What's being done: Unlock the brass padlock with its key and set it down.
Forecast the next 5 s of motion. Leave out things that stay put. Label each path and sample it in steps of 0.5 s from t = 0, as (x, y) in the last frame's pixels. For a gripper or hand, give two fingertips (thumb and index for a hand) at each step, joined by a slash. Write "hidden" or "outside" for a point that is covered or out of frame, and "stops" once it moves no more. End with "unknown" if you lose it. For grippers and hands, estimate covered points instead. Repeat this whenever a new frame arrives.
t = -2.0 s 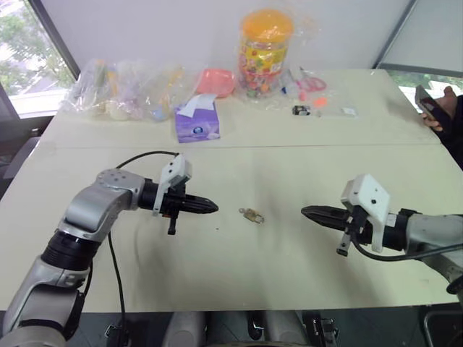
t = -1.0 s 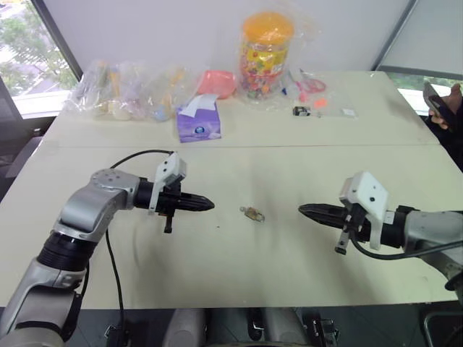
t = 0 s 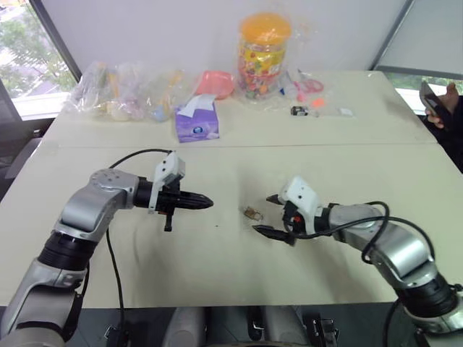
brass padlock: (253, 215) (253, 214) (263, 194) (274, 168) (262, 168) (258, 161) (258, 162) (258, 163) (260, 167) (261, 171) (263, 172)
small silver key: (243, 210) (243, 209) (251, 189) (261, 165) (248, 166) (245, 160) (245, 160) (245, 161) (246, 166) (248, 170) (248, 171)
left gripper: (213, 205)/(212, 202) (214, 204)/(213, 202) (224, 194)/(221, 185) (237, 182)/(231, 165) (245, 168)/(240, 154) (246, 163)/(244, 158) (247, 163)/(245, 159) (248, 163)/(246, 160) (249, 168)/(247, 164) (251, 172)/(249, 168) (252, 170)/(250, 163)
right gripper: (252, 226)/(265, 199) (241, 227)/(255, 201) (253, 199)/(261, 184) (265, 171)/(271, 160) (255, 173)/(257, 159) (250, 167)/(252, 153) (251, 168)/(252, 153) (250, 168)/(252, 154) (252, 173)/(253, 158) (254, 177)/(255, 162) (255, 178)/(255, 163)

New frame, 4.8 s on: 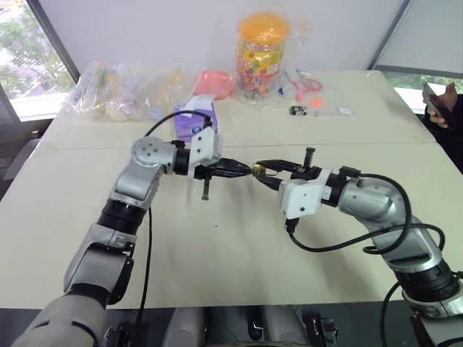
brass padlock: (263, 171) (262, 172) (261, 170) (260, 170) (255, 170) (254, 171) (254, 171) (255, 171) (256, 172) (256, 173) (257, 176)
smartphone: (438, 105) (434, 102) (435, 102) (436, 103) (434, 102) (434, 104) (430, 106) (428, 106) (432, 106) (441, 107) (446, 109)
left gripper: (252, 172)/(251, 169) (252, 167)/(247, 154) (259, 169)/(254, 161) (261, 171)/(257, 166) (255, 171)/(251, 167) (252, 171)/(249, 167) (252, 171)/(248, 167) (253, 172)/(249, 167) (255, 172)/(251, 168) stops
right gripper: (255, 177)/(256, 163) (254, 179)/(254, 163) (254, 177)/(254, 162) (252, 177)/(252, 162) (263, 186)/(275, 159) (267, 173)/(276, 159) (259, 167)/(262, 165) (261, 180)/(263, 178) (273, 173)/(276, 171) (266, 168)/(269, 166) (261, 180)/(263, 178)
human hand: (452, 83)/(428, 111) (450, 82)/(425, 110) (451, 83)/(427, 110) (452, 83)/(428, 110) (452, 83)/(427, 109) (450, 86)/(427, 107) (443, 88)/(421, 107) (441, 90)/(418, 108) (443, 91)/(421, 108) (443, 96)/(428, 109) (444, 100)/(433, 110)

